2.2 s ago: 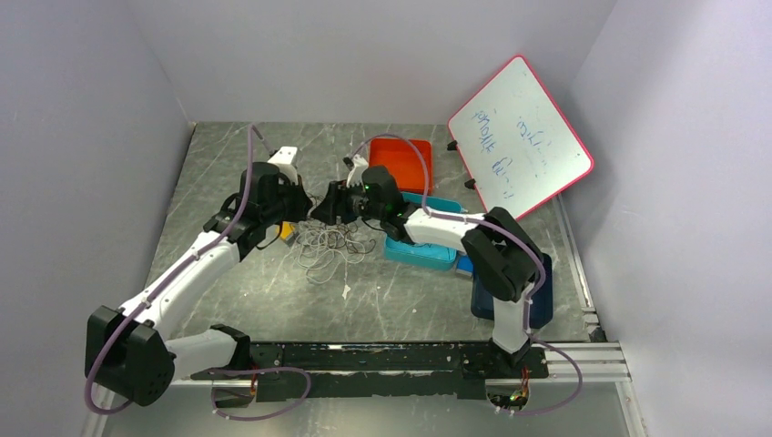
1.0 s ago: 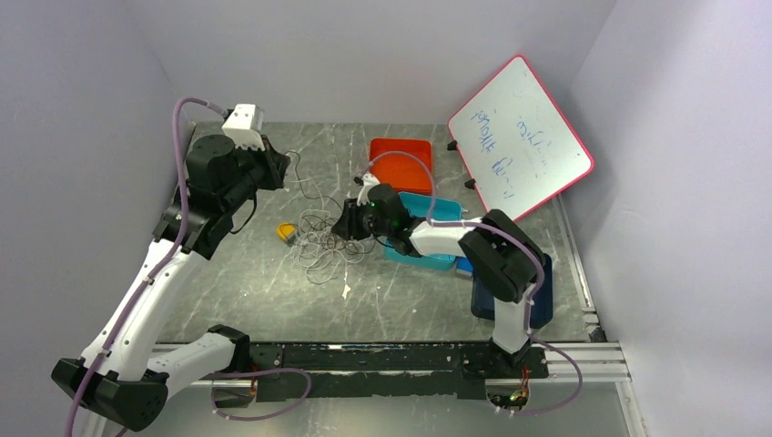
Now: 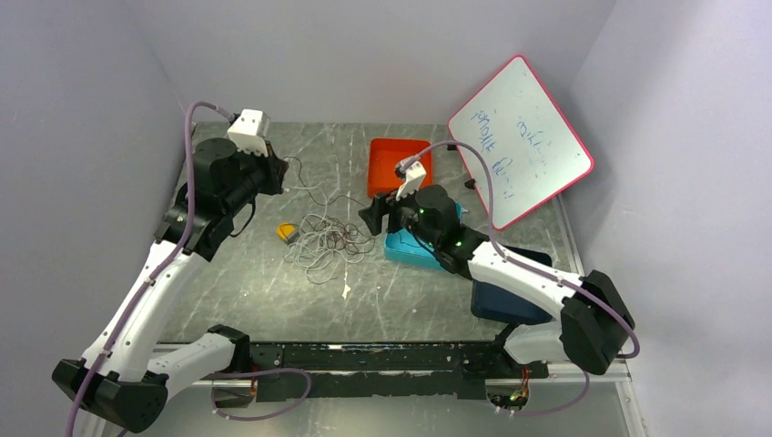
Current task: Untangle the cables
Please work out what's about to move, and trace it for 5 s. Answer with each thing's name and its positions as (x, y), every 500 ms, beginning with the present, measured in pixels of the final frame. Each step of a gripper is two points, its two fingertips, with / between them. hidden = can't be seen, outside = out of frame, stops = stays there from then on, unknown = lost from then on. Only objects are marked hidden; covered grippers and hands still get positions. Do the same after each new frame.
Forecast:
thin brown cable: (326, 203) (325, 205) (321, 209) (320, 206) (318, 201) (317, 195) (317, 189) (318, 180) (327, 156) (345, 133) (366, 114)
robot's left gripper: (286, 162)/(286, 162) (292, 168)/(292, 168) (296, 171)/(297, 171) (299, 172)/(299, 172) (296, 174)/(296, 174) (265, 181)/(286, 182) (266, 183)/(295, 184) (282, 179)/(310, 184) (310, 177)/(326, 182) (330, 206)/(340, 209) (339, 226)/(347, 227)
robot's right gripper: (360, 211)/(382, 201) (356, 200)/(379, 184) (337, 190)/(355, 167) (314, 185)/(328, 166) (309, 175)/(311, 172) (317, 166)/(317, 166) (320, 157)/(320, 157) (323, 150)/(323, 150) (323, 131)/(323, 131) (353, 100)/(353, 100) (378, 77)/(378, 77)

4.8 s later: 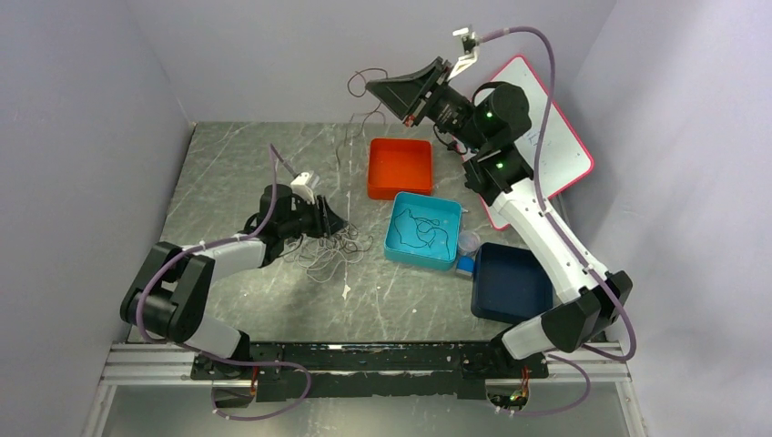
thin brown cable: (358, 115) (383, 112) (396, 121) (398, 131) (400, 137) (399, 143) (398, 116) (400, 142) (401, 164) (400, 170) (399, 172)
robot's left gripper: (338, 222)/(346, 223) (334, 236)/(342, 237) (314, 206)/(330, 206) (294, 184)/(312, 185) stops
robot's right gripper: (368, 82)/(368, 82) (402, 71)/(402, 71) (414, 91)/(414, 91) (406, 103)/(406, 103) (411, 111)/(411, 111) (406, 119)/(406, 119) (411, 92)/(411, 92) (409, 114)/(409, 114) (404, 144)/(408, 144) (403, 148)/(417, 148) (402, 159)/(415, 158)

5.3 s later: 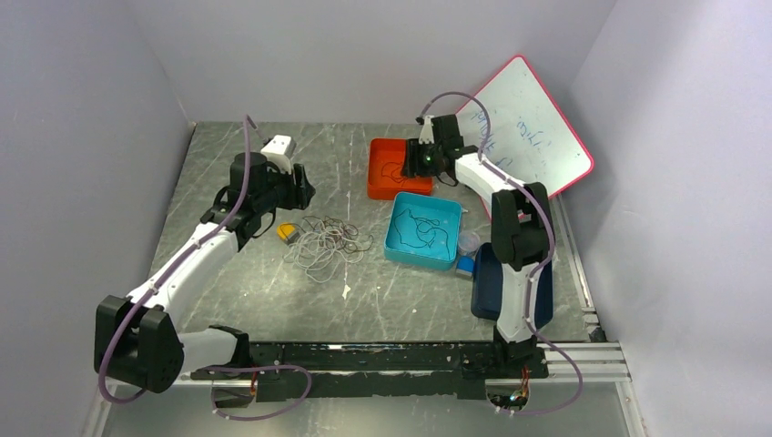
long brown cable: (344, 235) (344, 235) (344, 235) (345, 236) (346, 236) (346, 229) (345, 210) (351, 207) (364, 195) (396, 179) (429, 164)
thin brown cable: (338, 232) (338, 232) (338, 232) (338, 233) (338, 234) (338, 231) (340, 225) (343, 225) (348, 222) (357, 224) (365, 224)
robot's left gripper: (296, 186)/(314, 190) (300, 197)/(317, 198) (306, 224)/(321, 223) (312, 232)/(324, 230) (313, 233)/(325, 231) (314, 235)/(325, 233) (319, 235)/(320, 235) stops
robot's right gripper: (402, 173)/(415, 172) (408, 163)/(422, 162) (357, 203)/(368, 201) (333, 220)/(343, 218) (338, 223)/(340, 223) (340, 197)/(340, 197) (348, 165)/(348, 165) (371, 133)/(371, 133) (400, 106)/(400, 106) (424, 68)/(424, 68) (462, 42)/(462, 42)

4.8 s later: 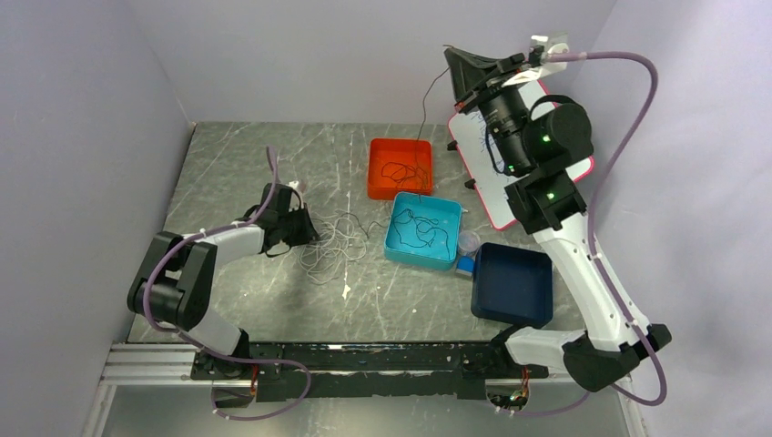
long brown cable: (417, 169) (439, 162) (426, 174) (442, 183) (435, 190) (440, 194) (434, 197) (427, 202) (414, 206) (394, 232) (368, 277)
thin brown cable: (363, 225) (368, 223) (366, 224) (366, 224) (368, 222) (365, 217) (358, 203) (351, 196) stops
white cable bundle: (329, 247) (325, 246) (313, 244) stops
robot's left gripper: (319, 238)/(319, 238) (306, 231)/(306, 230) (273, 213)/(291, 207) (327, 197)/(348, 201) (356, 215)/(370, 220) (366, 223)/(366, 223) (363, 174)/(363, 174) (327, 172)/(327, 173) stops
robot's right gripper: (450, 48)/(450, 48) (460, 44)/(460, 44) (462, 67)/(462, 67) (466, 81)/(466, 81) (472, 90)/(472, 90) (474, 94)/(474, 94) (473, 95)/(473, 95) (465, 99)/(465, 99) (443, 99)/(443, 99) (383, 165)/(383, 165) (343, 238)/(352, 226)

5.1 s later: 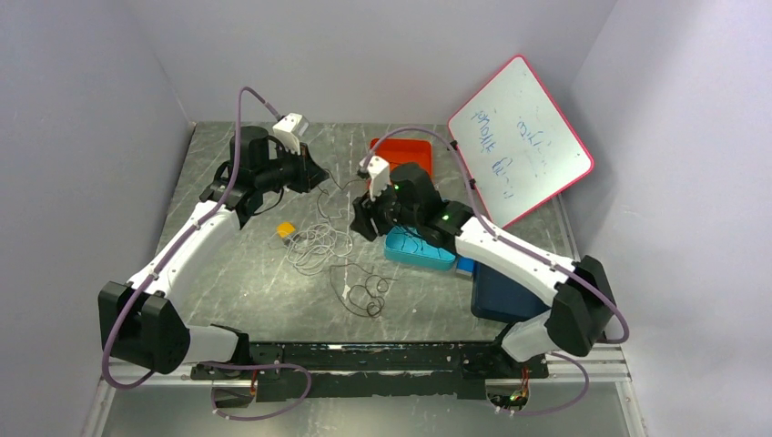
thin brown cable: (349, 197) (349, 197) (349, 197) (343, 190) (329, 174) (293, 151) (248, 122) (228, 113) (258, 138) (282, 162) (289, 170)
robot's left gripper: (327, 174)/(328, 174) (327, 174)/(328, 174) (327, 174)/(328, 174) (322, 162)/(322, 162) (292, 133)/(292, 134) (254, 119)/(254, 119) (226, 105)/(226, 105) (209, 86)/(209, 86) (246, 103)/(246, 103) (269, 130)/(269, 130) (284, 144)/(284, 144)
robot's right gripper: (351, 226)/(364, 213) (400, 214)/(420, 206) (399, 232)/(410, 228) (422, 231)/(422, 231) (424, 230)/(424, 230) (426, 232)/(426, 232) (426, 230)/(426, 230) (426, 230)/(426, 230) (429, 218)/(437, 218) (423, 202)/(440, 201) (409, 197)/(424, 191)

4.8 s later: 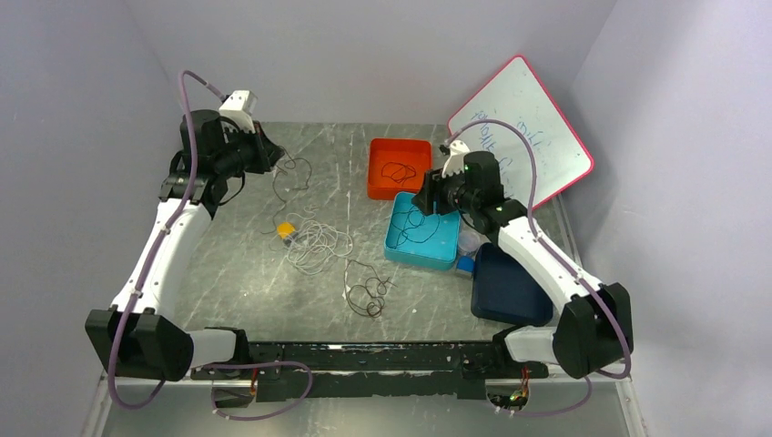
thin brown cable: (287, 182) (294, 144) (344, 176) (334, 179) (341, 180) (342, 181) (379, 141) (399, 122) (400, 136) (396, 155) (393, 173)
robot's left gripper: (283, 151)/(283, 151) (293, 125)/(293, 125) (344, 144)/(344, 144) (349, 148)/(349, 148) (354, 149)/(355, 149) (352, 146)/(358, 149) (328, 135)/(351, 146) (310, 169)/(335, 176) (306, 176)/(331, 182) stops
robot's right gripper: (413, 200)/(428, 195) (398, 181)/(413, 168) (350, 179)/(360, 157) (343, 179)/(354, 157) (340, 164)/(348, 153) (348, 155)/(348, 155) (375, 136)/(375, 136) (408, 106)/(408, 106) (397, 125)/(397, 125) (392, 144)/(392, 144) (394, 163)/(398, 162)

